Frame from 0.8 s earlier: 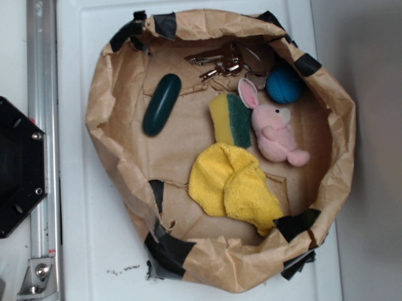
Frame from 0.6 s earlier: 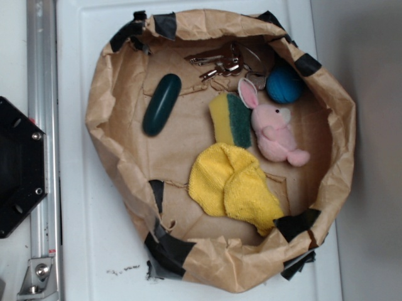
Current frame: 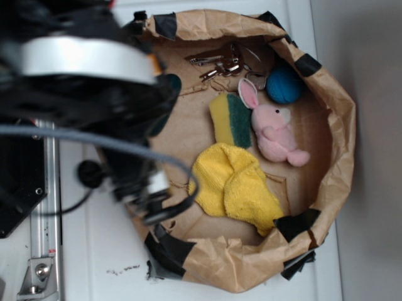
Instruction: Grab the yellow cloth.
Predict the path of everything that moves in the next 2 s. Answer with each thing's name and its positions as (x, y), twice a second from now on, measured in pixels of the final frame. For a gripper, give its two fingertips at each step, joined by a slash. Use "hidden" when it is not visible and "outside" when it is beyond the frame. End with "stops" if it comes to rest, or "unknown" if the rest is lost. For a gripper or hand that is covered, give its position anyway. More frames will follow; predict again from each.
yellow cloth: (234, 186) (235, 186) (239, 187) (248, 184) (252, 166)
yellow and green sponge: (231, 120) (231, 121) (235, 124) (240, 121) (244, 102)
pink plush bunny: (273, 129) (273, 129) (273, 129) (277, 126) (283, 115)
robot's right gripper: (123, 97)/(147, 170) (214, 118)/(243, 170) (238, 179)/(254, 231) (260, 178)/(265, 212) (271, 163)/(273, 183)

